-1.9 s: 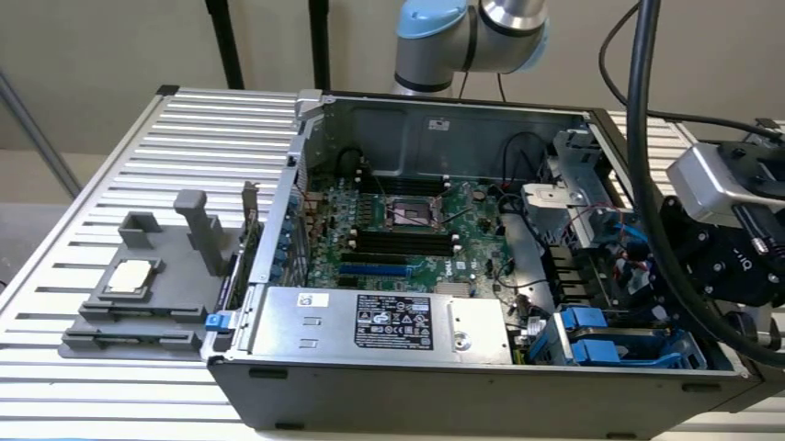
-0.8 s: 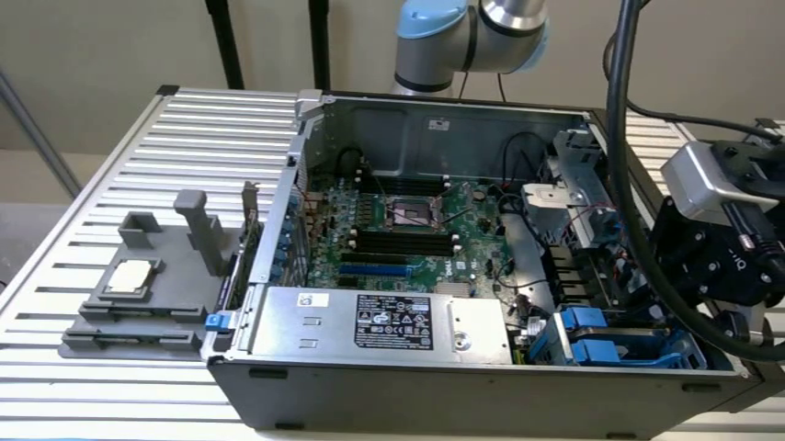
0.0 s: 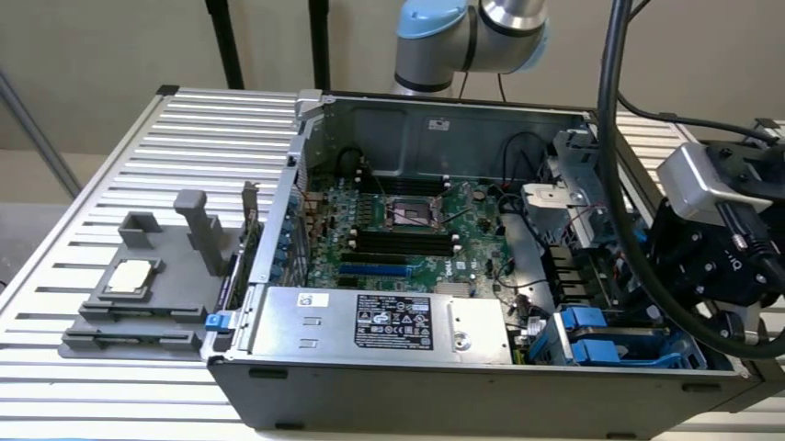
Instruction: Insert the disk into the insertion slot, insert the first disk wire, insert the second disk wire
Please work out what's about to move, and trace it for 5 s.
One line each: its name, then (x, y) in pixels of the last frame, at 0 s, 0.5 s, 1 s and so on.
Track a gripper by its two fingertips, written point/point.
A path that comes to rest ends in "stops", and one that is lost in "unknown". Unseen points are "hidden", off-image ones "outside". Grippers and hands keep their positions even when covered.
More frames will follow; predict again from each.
gripper: (635, 310)/(637, 316) (633, 307)/(635, 313) (635, 306)/(637, 313) (636, 308)/(638, 315) (635, 310)/(637, 316) (634, 309)/(637, 317) (636, 302)/(641, 317) (628, 301)/(633, 316) stops

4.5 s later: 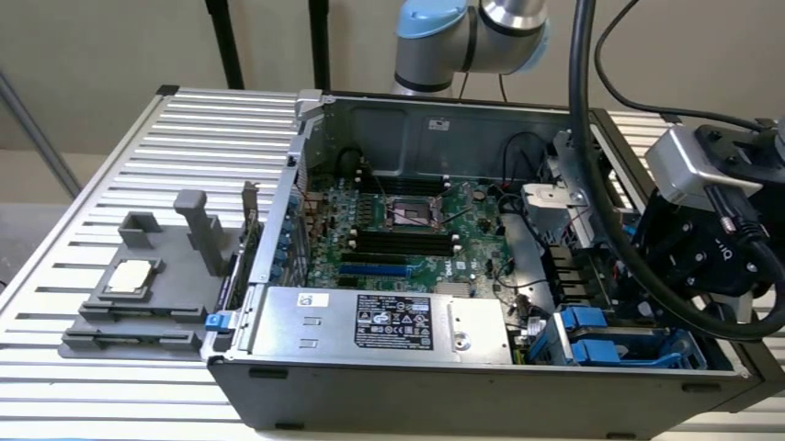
gripper: (624, 300)/(629, 315) (624, 298)/(628, 314) (623, 297)/(628, 313) (627, 293)/(632, 308) (640, 278)/(645, 294) (653, 261)/(659, 277) (652, 237)/(658, 252) (645, 226)/(650, 240) (646, 228)/(659, 256) stops

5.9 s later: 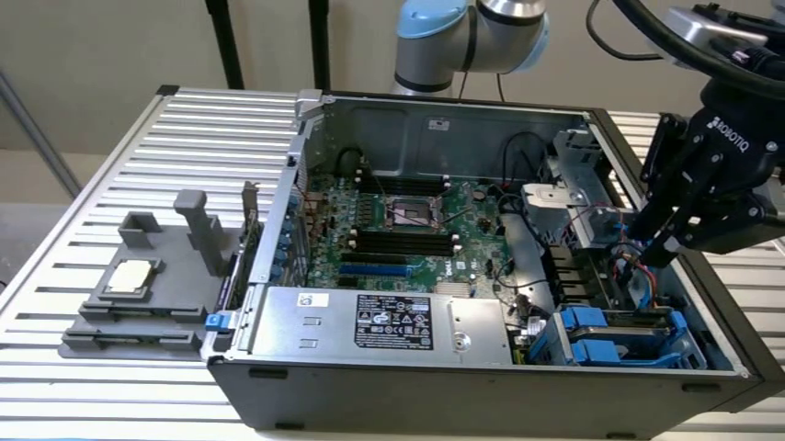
multicolored power cable with black connector: (634, 261) (634, 261) (634, 261) (634, 261) (634, 262) (634, 263) (634, 263) (633, 267) (631, 275) (629, 282) (627, 285)
gripper: (639, 239)/(653, 263) (642, 246)/(651, 262) (644, 249)/(654, 265) (643, 246)/(653, 262) (640, 240)/(650, 255) (644, 246)/(647, 251) (644, 250)/(648, 255) (637, 257)/(640, 262) (637, 269)/(640, 274) (638, 280)/(641, 285) (637, 285)/(640, 292)

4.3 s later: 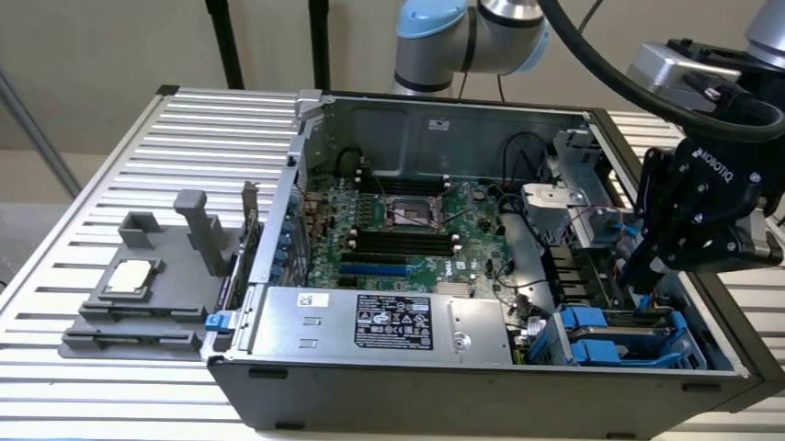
gripper: (637, 276)/(641, 282) (637, 284)/(640, 290) (637, 288)/(640, 294) (636, 291)/(639, 298) (636, 294)/(638, 300) (633, 297)/(635, 304) (630, 300)/(632, 307) stops

